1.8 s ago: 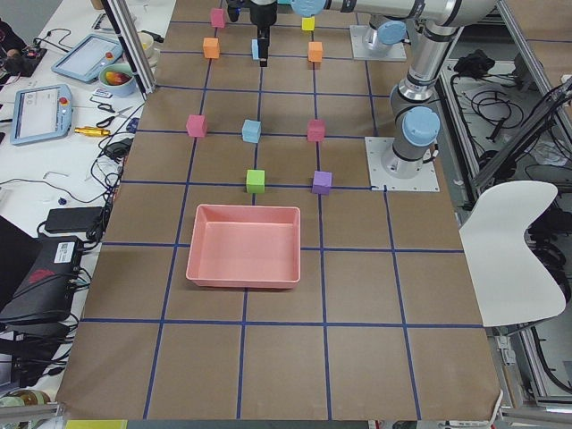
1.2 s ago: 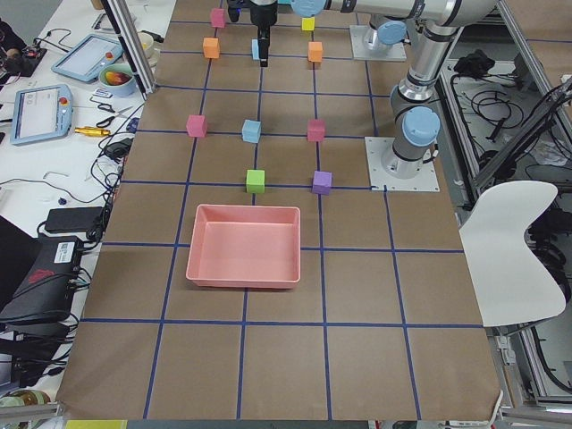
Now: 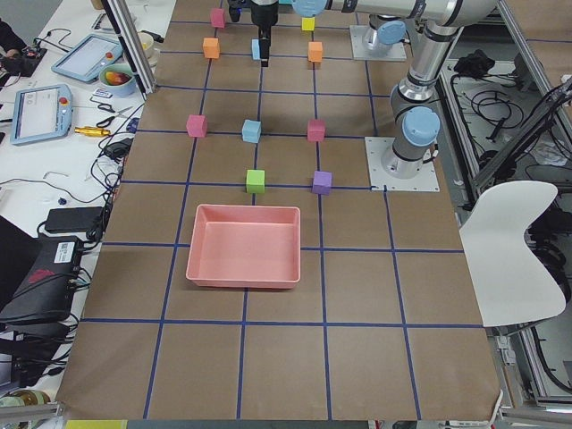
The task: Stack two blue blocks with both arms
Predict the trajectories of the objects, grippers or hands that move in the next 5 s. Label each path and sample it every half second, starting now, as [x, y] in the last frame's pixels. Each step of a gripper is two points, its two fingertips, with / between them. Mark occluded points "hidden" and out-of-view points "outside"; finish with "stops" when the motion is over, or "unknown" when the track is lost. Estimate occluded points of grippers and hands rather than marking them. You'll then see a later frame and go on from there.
light blue block: [259, 49] [259, 49] [259, 49] [259, 49] [259, 49] [263, 51] [275, 57] [287, 63] hidden hidden hidden
left gripper: [265, 67]/[265, 57] [265, 67]/[265, 57] [260, 76]/[260, 66] [256, 96]/[257, 85] [252, 119]/[253, 107] [249, 134]/[251, 123] stops
right gripper: outside outside outside outside outside [260, 50]/[261, 42] [273, 58]/[273, 50] [285, 65]/[286, 57] [292, 74]/[293, 65] [295, 82]/[296, 74] [298, 90]/[299, 81]

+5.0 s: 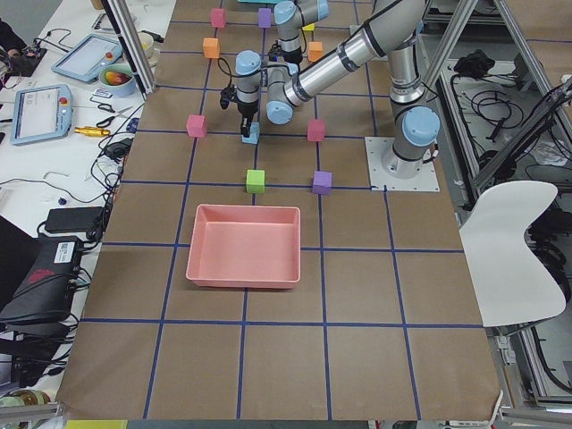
light blue block: [250, 132] [249, 131] [249, 126] [253, 116] [257, 107] [270, 96] [284, 85] [297, 75] stops
left gripper: [246, 138]/[249, 127] [244, 136]/[248, 125] [245, 132]/[248, 121] [249, 122]/[252, 111] [253, 112]/[256, 101] [266, 101]/[269, 90] [281, 90]/[283, 79] [293, 80]/[295, 70] [293, 80]/[295, 69] [293, 81]/[295, 69] [284, 78]/[286, 66]
right gripper: [298, 90]/[299, 81] [298, 90]/[299, 81] [295, 82]/[296, 73] [288, 60]/[289, 51] [281, 38]/[282, 30] outside outside outside outside outside outside

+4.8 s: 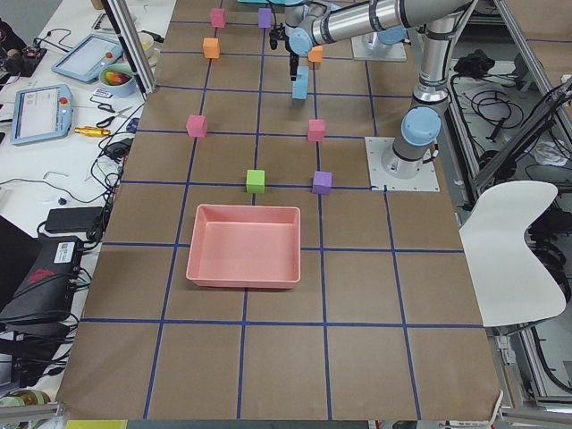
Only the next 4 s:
left gripper: [293, 81]/[295, 69] [270, 72]/[271, 61] stops

